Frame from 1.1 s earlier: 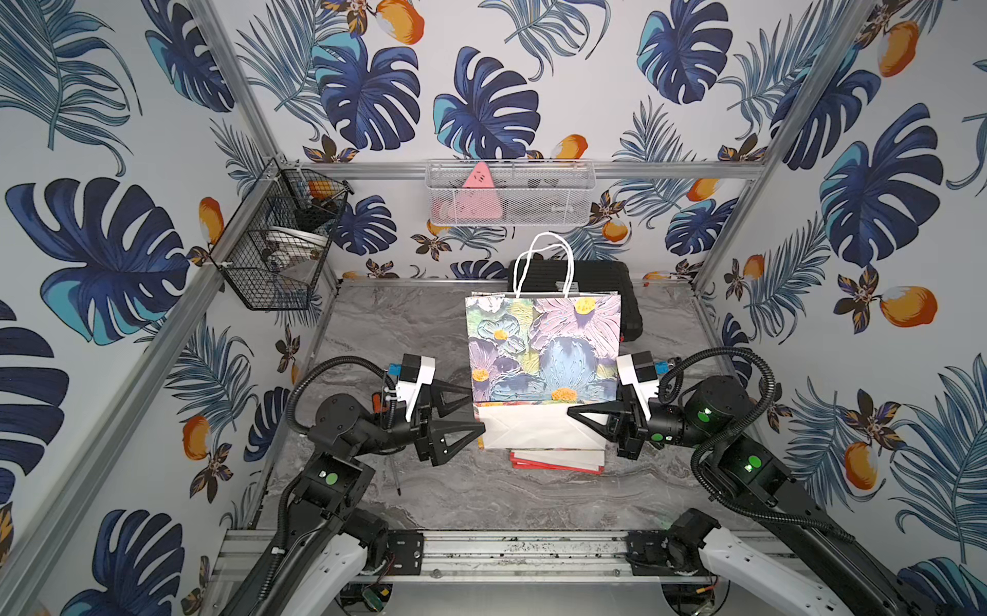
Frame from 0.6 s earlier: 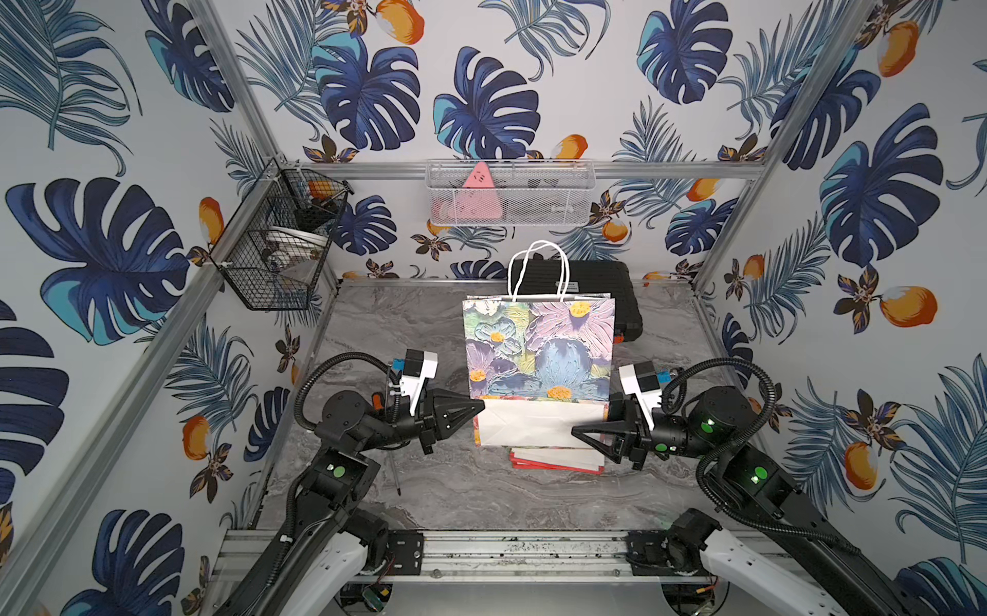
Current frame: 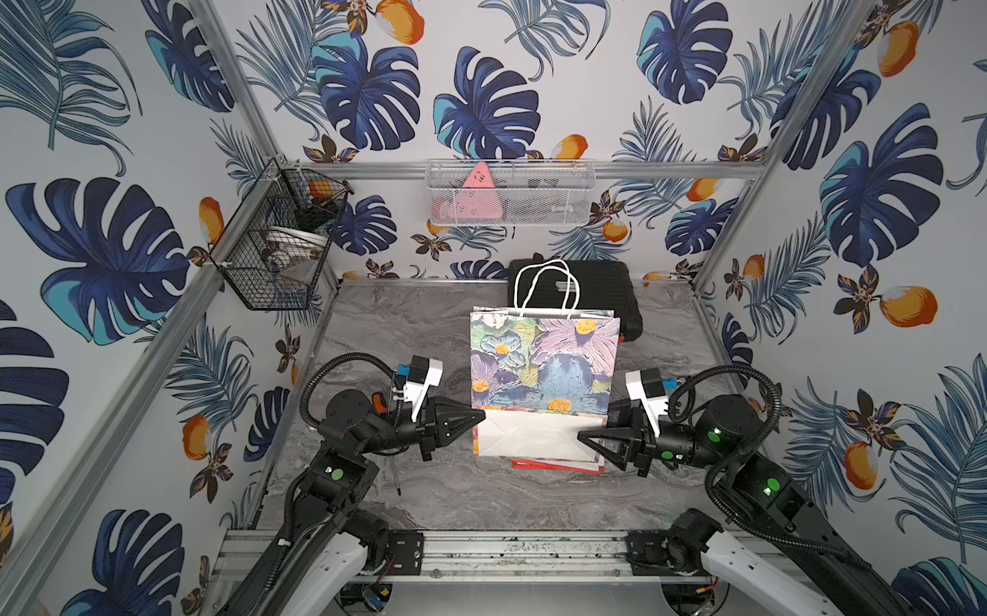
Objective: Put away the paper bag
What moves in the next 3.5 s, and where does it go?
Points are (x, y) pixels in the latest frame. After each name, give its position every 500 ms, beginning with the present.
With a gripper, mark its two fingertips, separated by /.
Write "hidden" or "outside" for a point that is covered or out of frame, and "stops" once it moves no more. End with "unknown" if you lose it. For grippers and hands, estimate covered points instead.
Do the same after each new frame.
floral paper bag with white handles: (543, 380) (544, 396) (543, 407) (537, 388) (586, 397) (566, 407) stops
robot's left gripper: (484, 412)/(484, 414) (486, 422)/(486, 423) (487, 427)/(487, 429) (489, 419)/(489, 420) (542, 422)/(542, 423) (534, 423)/(535, 423) (483, 395)/(519, 407) (392, 372)/(430, 374)
robot's right gripper: (578, 434)/(580, 415) (575, 408)/(578, 396) (582, 380)/(587, 370) (595, 366)/(632, 346) (622, 367)/(665, 351) (620, 375)/(662, 361) (604, 390)/(646, 388) (627, 383)/(664, 388)

